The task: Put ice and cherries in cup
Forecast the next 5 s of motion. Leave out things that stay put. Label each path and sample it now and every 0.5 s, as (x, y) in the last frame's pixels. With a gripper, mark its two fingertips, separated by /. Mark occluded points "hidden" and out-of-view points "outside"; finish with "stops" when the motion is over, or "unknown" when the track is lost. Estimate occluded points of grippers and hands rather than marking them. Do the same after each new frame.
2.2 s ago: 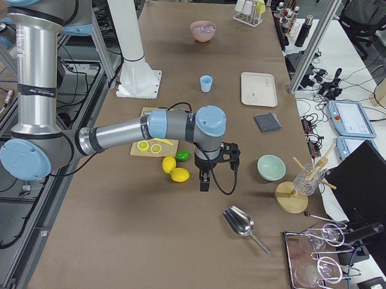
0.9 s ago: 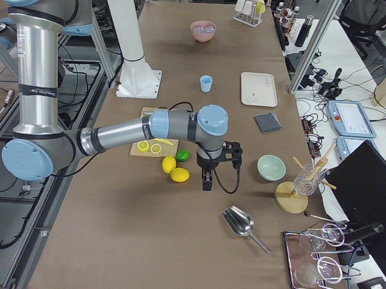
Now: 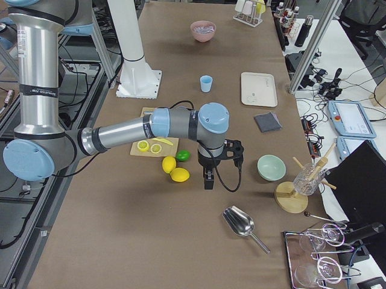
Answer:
robot's left gripper: outside outside/(216, 1) (215, 3)/(214, 7) (213, 12)/(213, 16) (210, 18)/(210, 22) (207, 24)/(206, 28) (205, 25)/(205, 30) (205, 26)/(204, 31) (204, 28)/(204, 32) stops
robot's right gripper: (207, 166)/(208, 187) (207, 165)/(208, 186) (208, 163)/(208, 184) (210, 161)/(211, 182) (210, 161)/(212, 182) (210, 160)/(212, 181) (210, 161)/(212, 181) (212, 159)/(214, 180) stops

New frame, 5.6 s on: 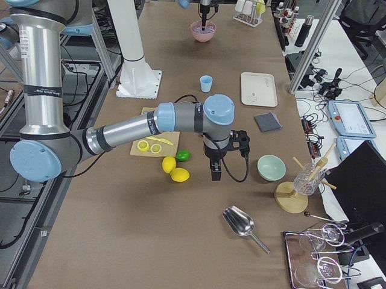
clear ice cube: (203, 30) (206, 26) (208, 22) (214, 19) (220, 21) (219, 36) (219, 52) (216, 60) (213, 67) (210, 74) hidden
robot's left gripper: (203, 30)/(202, 34) (202, 31)/(202, 32) (205, 27)/(204, 29) (213, 20)/(213, 21) (220, 21)/(221, 22) (222, 37)/(222, 38) (219, 53)/(219, 55) (214, 65)/(214, 66) (213, 74)/(213, 75) (210, 76)/(210, 78) (209, 76)/(209, 78)

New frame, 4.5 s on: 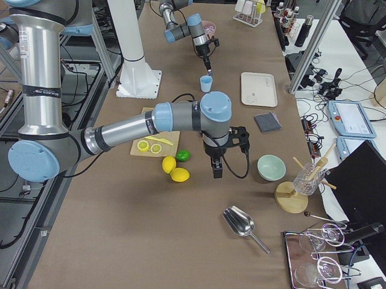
robot's left gripper: (210, 76)/(210, 77) (209, 76)/(209, 78) (209, 69)/(210, 72) (210, 50)/(210, 54) (207, 30)/(206, 35) (202, 21)/(200, 26) (199, 25)/(197, 29) (198, 27)/(196, 31) (200, 29)/(197, 33) stops

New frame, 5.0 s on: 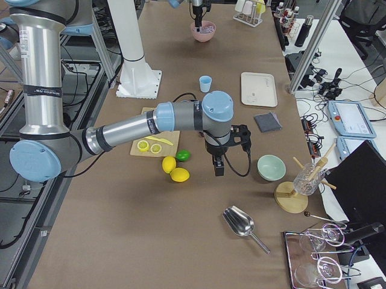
clear ice cube: (198, 30) (198, 30) (198, 30) (199, 30) (199, 29) (202, 24) (207, 20) (219, 27) (226, 38) (217, 60) (213, 66)
robot's left gripper: (200, 30)/(198, 35) (200, 30)/(198, 35) (200, 31)/(198, 35) (200, 32)/(198, 35) (200, 32)/(199, 34) (201, 29)/(200, 30) (205, 21)/(205, 22) (221, 23)/(221, 23) (227, 41)/(228, 41) (218, 62)/(219, 63) (211, 72)/(211, 73)

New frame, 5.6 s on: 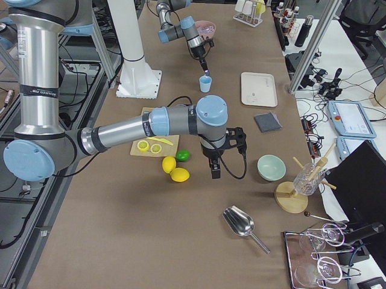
robot's left gripper: (208, 77)/(208, 78) (209, 71)/(210, 74) (216, 51)/(216, 56) (214, 29)/(213, 35) (207, 23)/(203, 28) (201, 24)/(197, 28) (199, 25)/(196, 29) (198, 28)/(195, 30) (198, 29)/(195, 32) stops

